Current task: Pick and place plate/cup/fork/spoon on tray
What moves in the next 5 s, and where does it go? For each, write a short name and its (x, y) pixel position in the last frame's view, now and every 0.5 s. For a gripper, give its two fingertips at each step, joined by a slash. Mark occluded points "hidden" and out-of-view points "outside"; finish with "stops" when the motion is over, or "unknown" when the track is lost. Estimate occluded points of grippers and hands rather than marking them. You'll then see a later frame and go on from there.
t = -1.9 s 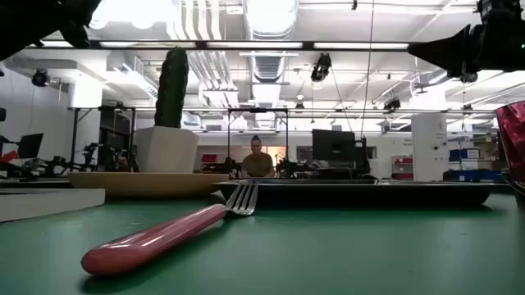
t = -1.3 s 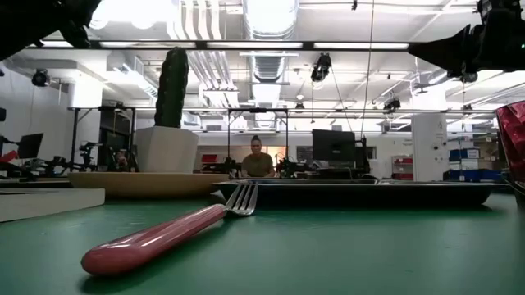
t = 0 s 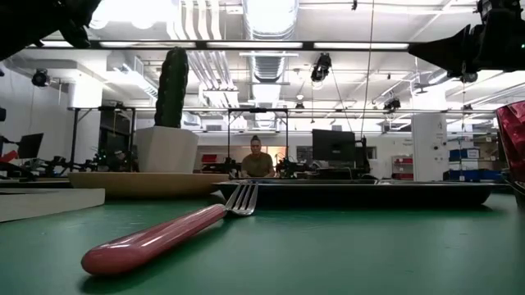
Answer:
left gripper: (87, 47)/(80, 46) (87, 47)/(80, 46) (87, 47)/(80, 46) (87, 47)/(80, 46) (89, 49)/(82, 48) (100, 46)/(93, 46) (124, 37)/(117, 37) (169, 27)/(162, 27) outside (105, 161)/(102, 159) (125, 158)/(135, 154)
right gripper: (408, 48)/(408, 51) (408, 48)/(408, 51) (408, 48)/(408, 51) (408, 47)/(408, 50) (411, 39)/(410, 45) (416, 20)/(416, 23) (421, 0)/(421, 0) outside outside outside outside

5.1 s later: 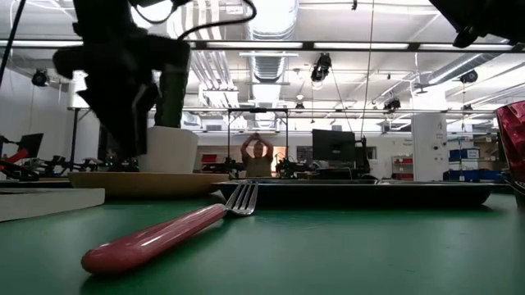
tan plate: (148, 184) (148, 184) (148, 184) (191, 141) (233, 98) (276, 54) (285, 101) (294, 149) (294, 157) stops
left gripper: (130, 157)/(144, 153) (152, 169)/(162, 158) (145, 196)/(152, 175) (190, 135)/(193, 119) (235, 75)/(233, 63) (281, 14)/(274, 7) (297, 78)/(292, 68) (314, 142)/(309, 130) (318, 153)/(313, 141) stops

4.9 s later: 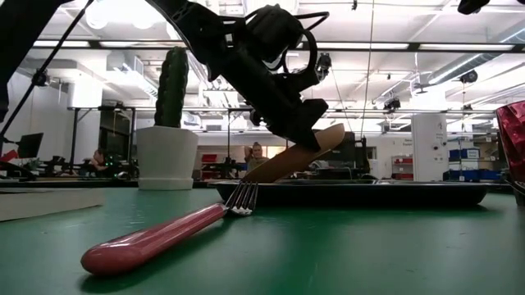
tan plate: (293, 157) (293, 157) (297, 166) (307, 176) (311, 180) stops
left gripper: (318, 151)/(313, 139) (318, 151)/(313, 139) (321, 152)/(312, 147) (320, 136)/(312, 133) (323, 81)/(316, 80) (301, 17)/(295, 22) (246, 14)/(242, 23) (223, 11)/(220, 21) stops

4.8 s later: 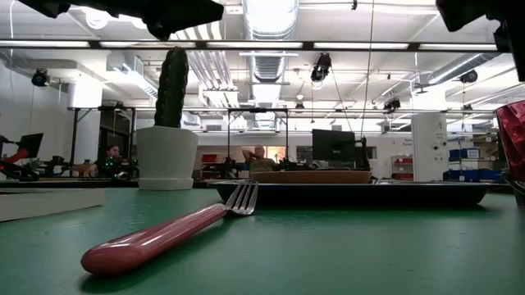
red textured cup: (520, 152) (520, 152) (520, 152) (520, 152) (515, 151) (484, 118) (439, 65) (343, 66) (310, 101) (277, 135) (264, 149)
left gripper: (224, 7)/(221, 19) (224, 7)/(221, 19) (224, 7)/(221, 19) (224, 7)/(221, 19) (224, 7)/(221, 19) (224, 7)/(221, 19) (224, 7)/(221, 20) (212, 0)/(209, 4) stops
right gripper: (522, 82)/(523, 80) (520, 96)/(523, 96) (518, 110)/(523, 112) (518, 117)/(523, 122) (522, 117)/(523, 121) (494, 86)/(495, 87) (442, 36)/(445, 33) (349, 42)/(352, 38) (317, 78)/(319, 74) (286, 115)/(287, 111) (267, 127)/(275, 124)

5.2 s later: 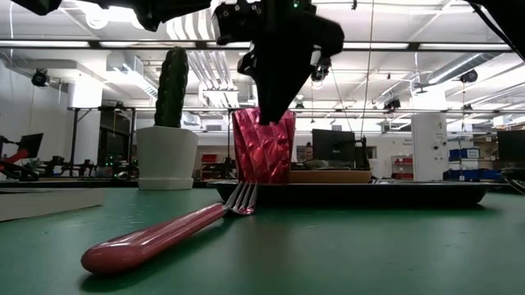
red textured cup: (264, 149) (264, 149) (264, 149) (264, 149) (253, 148) stops
metal spoon: (518, 186) (518, 186) (518, 186) (518, 186) (518, 186) (518, 186) (518, 186) (518, 186) (518, 186) (516, 133) (456, 88)
left gripper: (212, 0)/(209, 7) (212, 0)/(210, 9) (221, 11)/(217, 24) stops
right gripper: (263, 125)/(276, 124) (317, 50)/(321, 46) (330, 80)/(334, 81) (310, 161)/(314, 163) (290, 166)/(294, 169) (340, 145)/(344, 143) (516, 117)/(523, 116) outside outside outside (422, 86)/(427, 84)

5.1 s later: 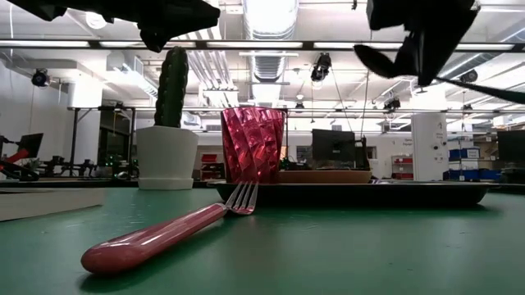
metal spoon: (441, 79) (428, 106) (420, 114) (411, 121) (398, 126) (381, 129) (369, 151) (359, 178) (354, 188) stops
right gripper: (422, 86)/(427, 84) (412, 113)/(416, 111) (406, 120)/(411, 118) (401, 127)/(406, 125) (388, 131)/(393, 129) (371, 133)/(375, 131) (363, 155)/(369, 153) (357, 182)/(365, 181) (346, 190)/(359, 190) (330, 145)/(339, 149) (328, 66)/(333, 65)

